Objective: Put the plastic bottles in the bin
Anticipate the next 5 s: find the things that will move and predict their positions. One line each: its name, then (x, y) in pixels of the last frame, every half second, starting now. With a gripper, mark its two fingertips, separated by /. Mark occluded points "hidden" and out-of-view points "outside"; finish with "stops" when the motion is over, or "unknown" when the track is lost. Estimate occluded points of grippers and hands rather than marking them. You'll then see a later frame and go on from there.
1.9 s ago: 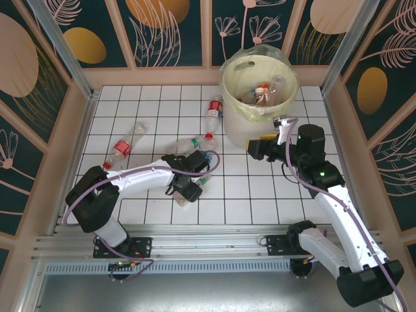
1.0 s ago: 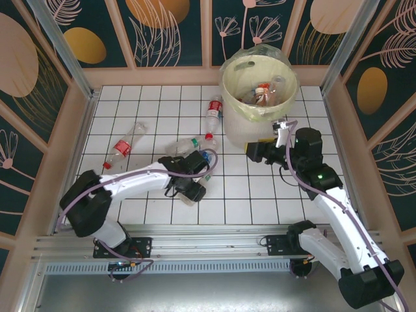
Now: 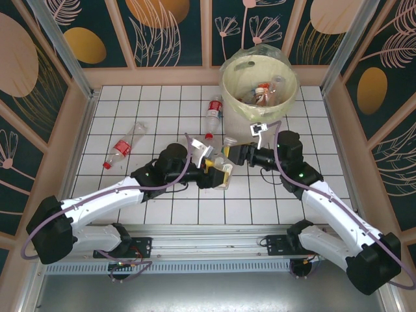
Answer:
clear bottle with green neck band: (223, 166) (225, 164) (240, 127) (249, 98) (254, 76) (244, 89) (239, 92) stops
robot's left gripper: (220, 168)/(228, 174) (222, 166)/(230, 173) (210, 148)/(224, 163) (199, 145)/(217, 161) (194, 147)/(213, 160) (194, 149)/(214, 161) (194, 151)/(214, 163) (197, 152)/(217, 162) (198, 153)/(217, 160) (192, 157)/(210, 164) (195, 159)/(209, 165)
robot's right gripper: (225, 150)/(233, 148) (225, 147)/(229, 146) (233, 125)/(238, 122) (258, 70)/(268, 68) (254, 57)/(264, 57) (239, 73)/(248, 73) (238, 75)/(251, 74) (252, 77)/(268, 74) (249, 125)/(262, 121) (249, 135)/(262, 132) (249, 136)/(262, 132)

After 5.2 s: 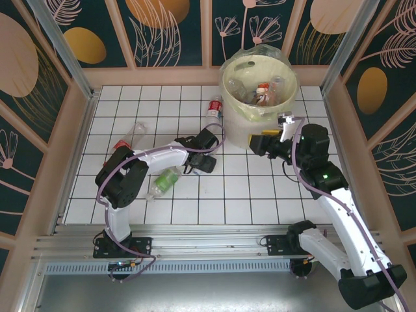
blue-label bottle: (205, 154) (214, 149) (221, 153) (225, 155) (230, 148) (247, 112) (264, 76) (263, 74) (261, 73) (258, 75) (253, 78)
green-label bottle: (164, 183) (170, 191) stops
robot's left gripper: (196, 160)/(209, 165) (203, 157)/(215, 161) (215, 163)/(223, 167) (222, 160)/(229, 166) (224, 162)/(232, 168) (212, 152)/(227, 163) (188, 154)/(208, 164) (165, 169)/(188, 173) (157, 184)/(181, 185) (155, 188)/(178, 188) (154, 189)/(178, 190)
robot's right gripper: (249, 136)/(262, 133) (251, 142)/(263, 142) (237, 141)/(248, 143) (226, 144)/(239, 146) (227, 143)/(235, 145) (234, 130)/(244, 129) (260, 73)/(275, 71) (267, 54)/(282, 54) (261, 56)/(276, 55) (258, 54)/(273, 54) (257, 59)/(276, 60)

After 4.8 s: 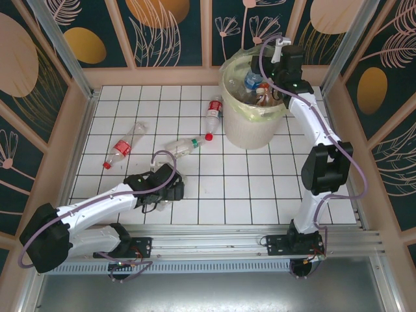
green-label bottle: (170, 192) (170, 192) (172, 192) (174, 192) (175, 191) (186, 185) (205, 173) (218, 165) (220, 166) (221, 166) (221, 161)
robot's left gripper: (154, 189)/(178, 189) (153, 191)/(177, 191) (154, 195)/(178, 196) (166, 193)/(188, 197) (166, 195)/(184, 198) (175, 187)/(188, 189) (205, 171)/(214, 175) (216, 172)/(224, 176) (218, 172)/(226, 177) (219, 172)/(227, 177) (216, 168)/(230, 178)
robot's right gripper: (256, 58)/(274, 59) (261, 57)/(276, 58) (258, 69)/(272, 69) (256, 94)/(269, 94) (251, 106)/(264, 105) (245, 125)/(256, 123) (234, 145)/(244, 144) (224, 149)/(234, 149) (219, 151)/(229, 152) (218, 149)/(227, 151) (217, 145)/(226, 146)

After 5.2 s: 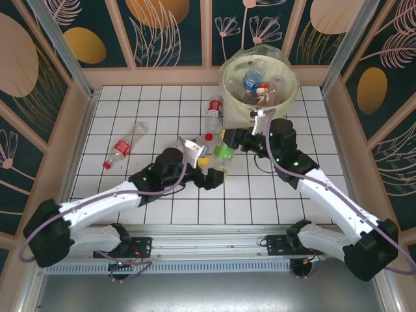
green-label bottle: (224, 150) (246, 92) (261, 80) (269, 78) (266, 83) (260, 85) (248, 85) (239, 86) (239, 88) stops
robot's left gripper: (211, 160)/(226, 172) (200, 148)/(217, 161) (197, 149)/(215, 161) (196, 151)/(215, 162) (196, 152)/(215, 164) (197, 153)/(215, 164) (196, 152)/(214, 163) (193, 153)/(212, 164) (180, 149)/(202, 157) (172, 136)/(193, 146) (169, 146)/(187, 157)
robot's right gripper: (222, 132)/(232, 130) (247, 74)/(264, 70) (269, 56)/(286, 56) (264, 61)/(279, 61) (267, 63)/(280, 63) (259, 63)/(273, 62) (237, 63)/(251, 62) (236, 58)/(256, 58) (248, 65)/(269, 63) (248, 113)/(265, 108) (247, 132)/(263, 127)

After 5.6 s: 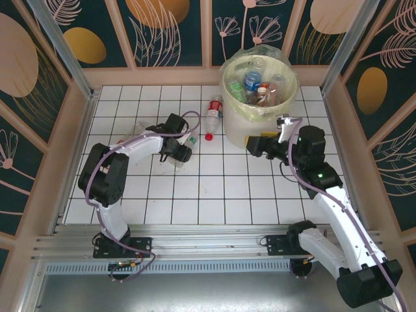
clear bottle with green neck band: (183, 151) (206, 153) (218, 153) (223, 152) (245, 122) (272, 84) (281, 86) (284, 89) (273, 94) (254, 99) (254, 99)
robot's left gripper: (176, 151)/(186, 156) (198, 154)/(206, 158) (214, 156)/(221, 161) (217, 157)/(224, 164) (206, 143)/(219, 156) (201, 140)/(215, 153) (199, 141)/(214, 154) (200, 142)/(215, 155) (201, 144)/(216, 156) (194, 141)/(213, 150) (193, 134)/(212, 137)
robot's right gripper: (246, 138)/(260, 135) (236, 138)/(245, 138) (224, 138)/(233, 139) (226, 135)/(231, 135) (249, 104)/(257, 103) (283, 58)/(294, 58) (282, 62)/(293, 63) (289, 65)/(299, 68) (283, 71)/(294, 75) (289, 69)/(302, 73) (280, 91)/(294, 92)

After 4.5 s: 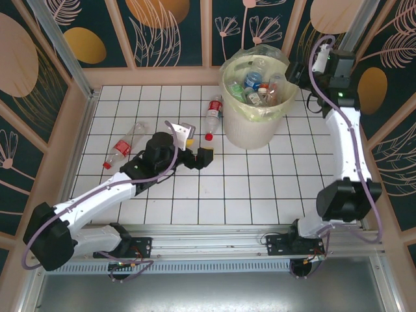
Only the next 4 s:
red-label water bottle with red cap: (213, 116) (213, 116) (213, 116) (213, 116) (208, 120) (202, 126) (198, 132) (203, 136) (207, 140)
robot's left gripper: (194, 141)/(213, 150) (193, 134)/(212, 136) (197, 125)/(215, 125) (200, 124)/(217, 124) (202, 126)/(215, 126) (196, 133)/(207, 133) (192, 150)/(201, 151) (201, 159)/(207, 162) (201, 158)/(211, 165)
robot's right gripper: (289, 69)/(302, 73) (280, 92)/(294, 92) (268, 120)/(282, 116) (259, 140)/(273, 132) (258, 142)/(273, 135) (256, 141)/(269, 139) (229, 139)/(240, 140) (204, 134)/(215, 135) (205, 132)/(213, 132)

